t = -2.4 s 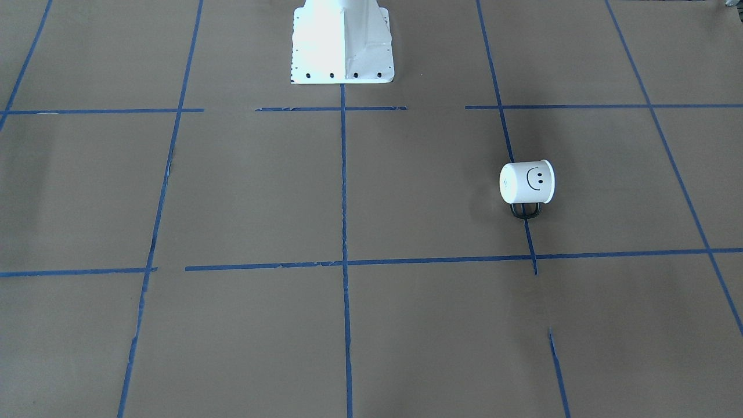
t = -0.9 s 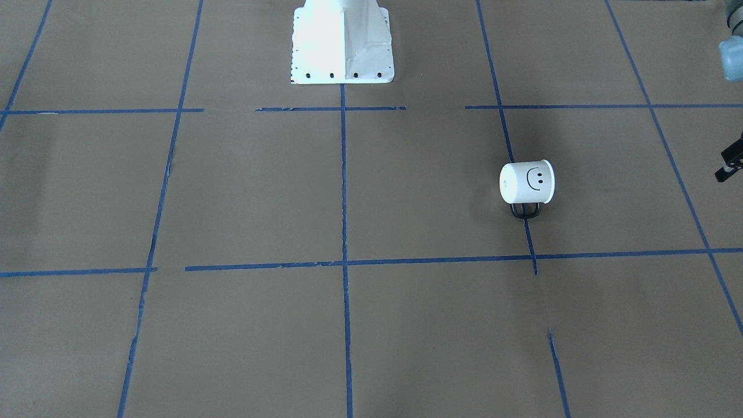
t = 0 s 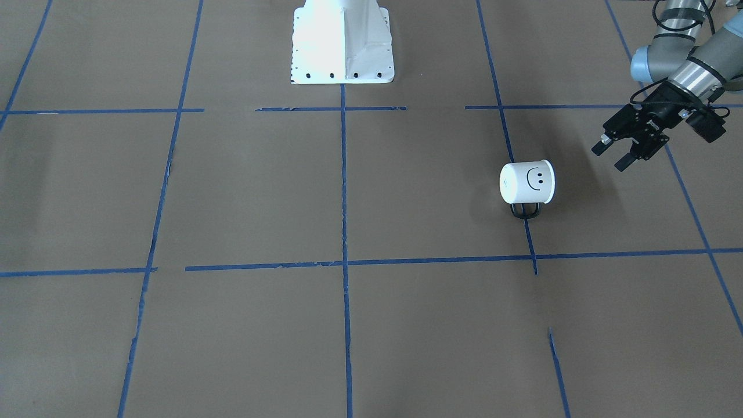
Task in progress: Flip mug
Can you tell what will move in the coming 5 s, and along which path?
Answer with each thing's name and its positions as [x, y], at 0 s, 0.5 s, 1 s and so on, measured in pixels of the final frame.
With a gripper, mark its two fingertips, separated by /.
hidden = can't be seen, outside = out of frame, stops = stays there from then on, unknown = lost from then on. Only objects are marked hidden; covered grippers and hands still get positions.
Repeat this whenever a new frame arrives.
white smiley mug with black handle: [527, 185] [527, 185] [527, 185] [524, 184] [515, 183] [505, 183] [495, 178] [464, 178] [415, 182] [366, 186] [356, 185]
robot's left gripper: [617, 170]/[595, 155] [573, 188]/[559, 169] [548, 185]/[536, 166] [524, 171]/[518, 160] [514, 168]/[513, 167] [500, 173]/[500, 172] [479, 166]/[478, 165] [429, 183]/[427, 183] [385, 184]/[382, 185] [349, 180]/[346, 181] [337, 180]/[330, 181]

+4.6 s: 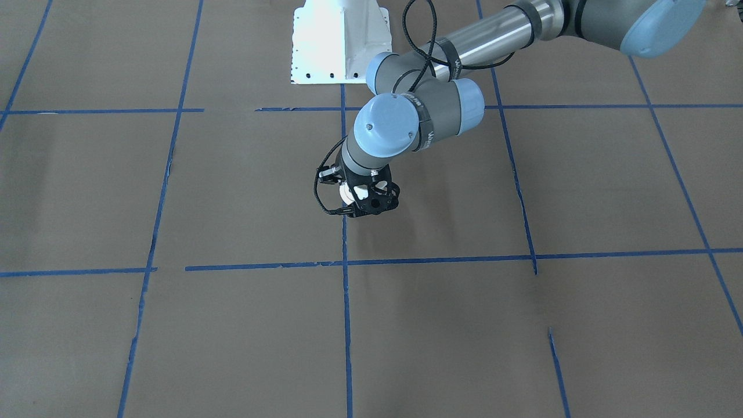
robot's left gripper: [345, 180]/[342, 181] [339, 179]/[327, 181] [368, 185]/[329, 190] [512, 199]/[467, 196] [684, 218]/[635, 206] outside/[723, 194] outside outside outside stops

